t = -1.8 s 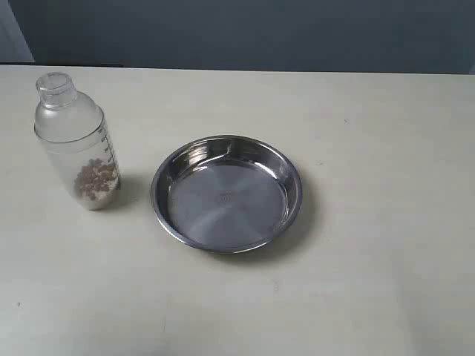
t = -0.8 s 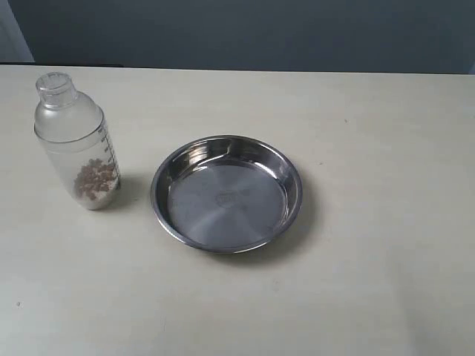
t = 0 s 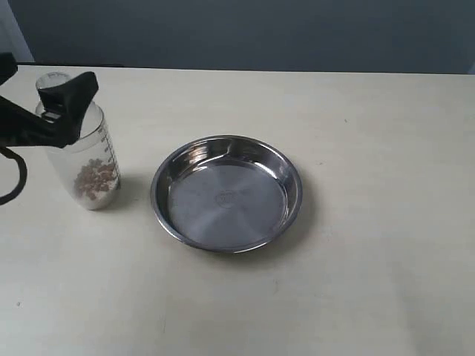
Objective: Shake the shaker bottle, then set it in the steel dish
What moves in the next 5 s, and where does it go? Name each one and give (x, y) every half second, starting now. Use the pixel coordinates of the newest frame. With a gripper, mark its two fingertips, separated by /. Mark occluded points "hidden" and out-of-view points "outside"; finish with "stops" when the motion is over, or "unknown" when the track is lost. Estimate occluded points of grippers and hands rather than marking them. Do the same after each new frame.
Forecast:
clear plastic shaker bottle: (78, 142) (78, 142) (78, 142) (78, 141) (79, 141) (81, 140) (82, 138) (83, 136) (84, 132) (95, 122) (86, 61)
robot's left gripper: (23, 49)/(99, 67) (15, 79)/(91, 94) (42, 114)/(110, 124) (55, 122)/(119, 132) (64, 129)/(126, 139) (71, 129)/(131, 142) (62, 125)/(125, 139) (67, 118)/(128, 129) (70, 119)/(122, 127) (95, 119)/(143, 128) (74, 32)/(129, 43)

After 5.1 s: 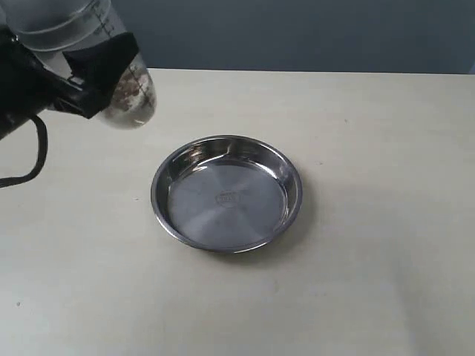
clear plastic shaker bottle: (83, 46) (153, 87) (199, 95) (213, 102) (220, 108) (232, 52) (211, 88) (180, 104) (168, 78) (194, 39) (209, 114)
robot's left gripper: (82, 4)/(136, 22) (161, 1)/(210, 33) (208, 45)/(257, 71) (220, 31)/(273, 57) (226, 99)/(273, 120) (235, 7)/(294, 39) (204, 74)/(257, 88) (177, 97)/(232, 110) (163, 91)/(219, 99) (184, 14)/(247, 26) (206, 75)/(261, 89)

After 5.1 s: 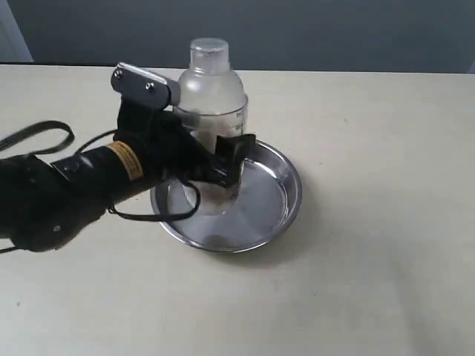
clear plastic shaker bottle: (212, 129) (214, 102) (215, 75) (209, 85) (191, 148) (171, 109) (181, 101) (194, 94) (215, 56) (228, 53) (223, 106)
robot's left gripper: (208, 106)/(259, 124) (197, 59)/(255, 75) (200, 2)/(264, 21) (203, 93)/(256, 111) (183, 132)/(234, 149) (205, 103)/(259, 126) (190, 89)/(246, 107) (193, 11)/(259, 33) (212, 50)/(271, 67) (232, 98)/(284, 124) (210, 19)/(274, 39)

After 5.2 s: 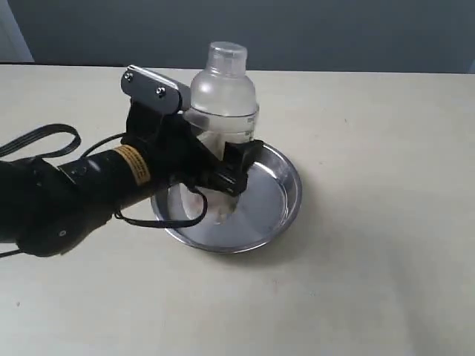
clear plastic shaker bottle: (219, 135) (217, 76) (217, 50) (218, 53) (219, 64) (220, 68) (222, 63) (213, 20) (201, 41) (205, 72) (213, 101)
robot's left gripper: (216, 112)/(267, 133) (214, 35)/(275, 58) (208, 91)/(262, 110) (212, 83)/(266, 99) (208, 14)/(272, 32) (210, 85)/(264, 104) (217, 41)/(277, 61) outside (192, 9)/(257, 26) outside (212, 82)/(266, 103)

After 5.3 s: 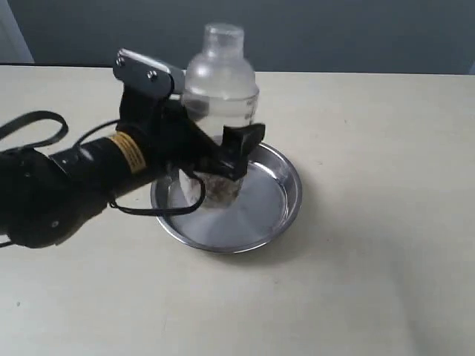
clear plastic shaker bottle: (218, 119) (222, 95) (224, 92) (220, 118) (217, 144) (218, 146) (219, 148) (221, 150) (223, 151) (222, 151) (217, 153)
robot's left gripper: (216, 95)/(269, 115) (224, 40)/(283, 61) (215, 72)/(270, 90) (201, 110)/(251, 126) (207, 125)/(255, 144) (207, 125)/(255, 144) (209, 133)/(256, 151) (210, 133)/(258, 152) (210, 132)/(266, 157) (209, 121)/(266, 145) (202, 125)/(259, 149)

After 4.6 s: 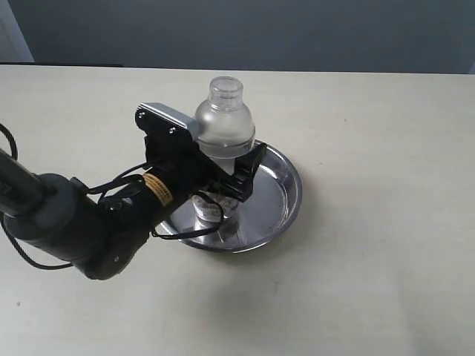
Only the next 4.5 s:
clear plastic shaker bottle: (221, 151) (216, 153) (210, 155) stops
robot's left gripper: (208, 120)/(265, 145) (201, 120)/(259, 144) (172, 52)/(243, 76) (109, 14)/(111, 14) outside outside outside outside outside outside

